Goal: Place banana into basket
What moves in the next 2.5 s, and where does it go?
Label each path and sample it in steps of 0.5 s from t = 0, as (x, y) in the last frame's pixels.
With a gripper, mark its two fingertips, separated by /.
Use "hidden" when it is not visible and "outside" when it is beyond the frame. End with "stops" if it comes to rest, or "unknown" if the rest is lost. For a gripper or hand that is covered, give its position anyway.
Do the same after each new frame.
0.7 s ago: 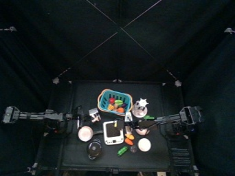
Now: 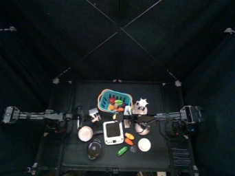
yellow toy banana: (115, 116) (115, 112) (115, 108) (116, 105) stops
left gripper: (90, 115)/(90, 118) (91, 115)/(91, 117) (93, 114)/(93, 116) (92, 111)/(93, 113) (91, 109)/(91, 111) (90, 109)/(91, 111)
right gripper: (113, 118)/(114, 114) (113, 113)/(114, 110) (113, 109)/(114, 106) (113, 106)/(115, 102) (112, 107)/(116, 101) (113, 109)/(116, 101)

